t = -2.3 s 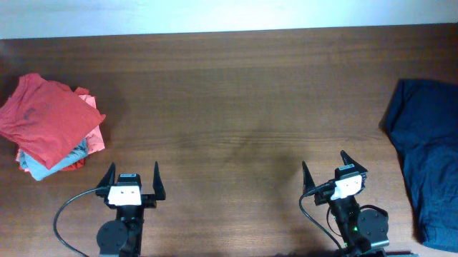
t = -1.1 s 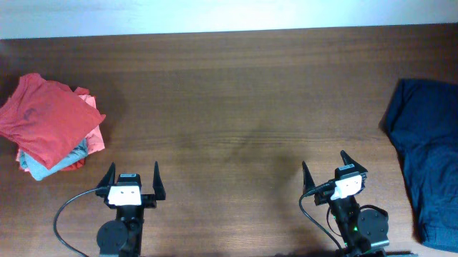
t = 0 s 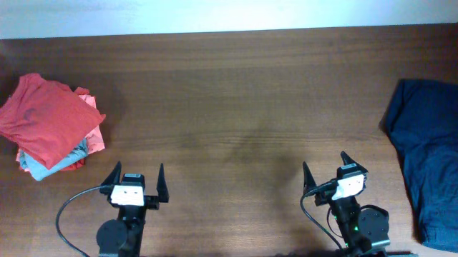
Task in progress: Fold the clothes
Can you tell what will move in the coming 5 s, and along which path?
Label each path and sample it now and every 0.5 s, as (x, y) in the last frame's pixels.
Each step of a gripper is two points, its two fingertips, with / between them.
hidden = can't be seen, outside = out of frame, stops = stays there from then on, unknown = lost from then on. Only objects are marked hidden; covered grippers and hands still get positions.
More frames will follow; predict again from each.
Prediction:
navy blue shorts: (434, 154) (434, 154) (434, 154) (434, 154) (434, 154) (434, 147) (376, 129) (347, 127) (334, 128) stops
robot's left gripper: (122, 162)/(161, 164) (116, 149)/(158, 153) (143, 141)/(179, 150) (146, 141)/(180, 149) (147, 141)/(181, 150) (147, 141)/(181, 150) (147, 140)/(181, 149) (146, 139)/(181, 147) (195, 139)/(224, 150) (249, 154)/(274, 164) (273, 163)/(293, 173)
robot's right gripper: (305, 163)/(341, 153) (328, 152)/(370, 148) (337, 131)/(379, 133) (434, 169)/(440, 175) (440, 211)/(444, 218) (422, 203)/(425, 209) (329, 155)/(334, 159) (284, 136)/(295, 138) (332, 115)/(355, 116) (333, 117)/(356, 118) (333, 119)/(356, 120)

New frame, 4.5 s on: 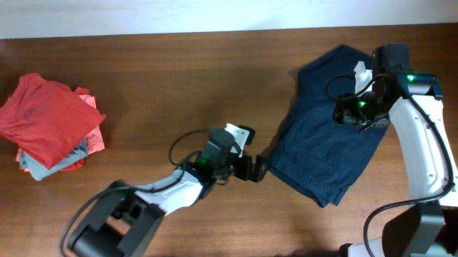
navy blue shorts: (334, 128) (334, 128) (318, 125) (269, 118) (258, 116) (259, 116) (260, 116) (251, 118) (244, 119) (242, 127) (238, 137)
robot's left gripper: (249, 154)/(274, 164) (273, 163)/(293, 173) (268, 163)/(268, 163) (160, 110)/(182, 102) (160, 140)/(185, 130) (174, 127)/(192, 122) (184, 129)/(184, 129) (167, 133)/(167, 133) (166, 133)/(166, 133) (164, 139)/(164, 139) (157, 147)/(157, 147)
robot's right gripper: (333, 117)/(356, 118) (333, 119)/(356, 120) (333, 120)/(356, 121) (332, 118)/(358, 120) (325, 112)/(355, 113) (335, 112)/(360, 118) (329, 116)/(352, 122) (328, 116)/(346, 121) (305, 116)/(318, 118) (309, 133)/(309, 133) (303, 148)/(314, 151)

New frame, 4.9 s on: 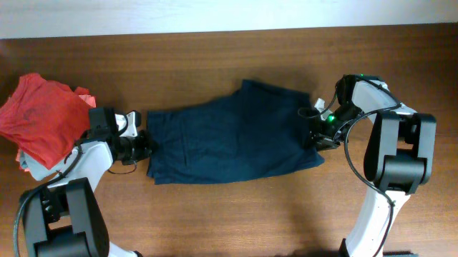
navy blue shorts: (240, 137) (229, 135) (220, 132) (212, 133) (207, 134) (209, 134) (211, 134) (227, 132) (240, 126) (242, 128) (242, 130)
robot's left gripper: (158, 146)/(158, 146) (151, 145)/(151, 145) (142, 130)/(142, 130) (147, 125)/(147, 125) (157, 120)/(157, 120) (162, 117)/(162, 117) (161, 117)/(161, 117) (188, 117)/(188, 117) (198, 105)/(198, 105) (220, 103)/(220, 103) (237, 105)/(237, 105)
robot's right gripper: (305, 149)/(313, 151) (321, 141)/(325, 142) (269, 111)/(269, 111) (215, 126)/(215, 126) (187, 150)/(187, 150) (176, 149)/(176, 149) (220, 121)/(220, 121) (277, 128)/(277, 128) (277, 143)/(278, 143) (261, 149)/(261, 149) (247, 159)/(248, 158)

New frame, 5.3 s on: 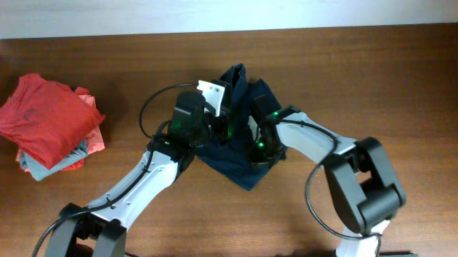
navy blue shorts: (242, 131) (245, 133) (247, 135) (248, 136) (247, 136) (257, 148) (270, 154) (270, 155) (270, 155) (274, 150) (247, 133)
robot's left gripper: (237, 106)/(237, 106) (248, 118)/(248, 118) (263, 138)/(280, 148) (210, 107)/(230, 113) (191, 108)/(210, 112) (191, 110)/(210, 114) (199, 137)/(222, 141) (205, 157)/(232, 152) (213, 164)/(241, 155) (229, 147)/(236, 145) (213, 132)/(214, 132)
robot's right gripper: (253, 165)/(257, 165) (283, 148)/(288, 148) (288, 149)/(296, 149) (280, 135)/(298, 135) (270, 132)/(285, 133) (295, 154)/(296, 154) (303, 168)/(306, 168) (303, 168)/(306, 168) (303, 169)/(307, 169) (304, 170)/(307, 170) (301, 163)/(312, 163)

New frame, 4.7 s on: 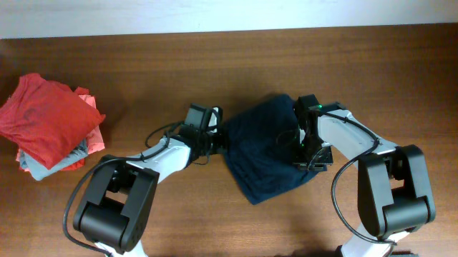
navy blue shorts: (273, 148) (225, 120) (161, 105) (97, 89) (56, 87) (52, 96) (48, 105) (50, 108) stops
robot's left gripper: (230, 141)/(230, 141) (187, 116)/(188, 116) (104, 93)/(106, 93) (58, 89)/(60, 89) (18, 101)/(19, 100) (5, 111)/(7, 110) outside/(1, 129) outside/(9, 125) (4, 130)/(26, 103) (58, 100)/(89, 84) (123, 107)/(160, 109)
robot's right gripper: (303, 170)/(308, 170) (301, 145)/(318, 145) (305, 148)/(323, 148) (305, 149)/(323, 149) (306, 150)/(323, 150) (306, 150)/(323, 150) (306, 151)/(324, 151) (306, 151)/(324, 151) (304, 150)/(323, 150) (282, 121)/(314, 119) (295, 120)/(327, 118)

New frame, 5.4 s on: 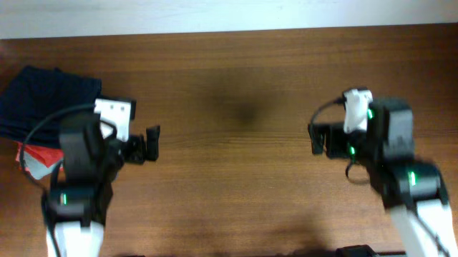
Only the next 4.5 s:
robot's left gripper: (119, 122)/(158, 128) (125, 154)/(163, 159) (129, 171)/(166, 175) (129, 172)/(166, 175) (129, 172)/(166, 176) (129, 172)/(166, 176) (129, 172)/(166, 176) (121, 177)/(160, 180) (124, 158)/(164, 163) (124, 161)/(163, 165)
robot's right gripper: (310, 128)/(347, 123) (310, 169)/(347, 162) (310, 177)/(346, 170) (317, 180)/(355, 174) (316, 154)/(355, 148) (312, 159)/(350, 153) stops

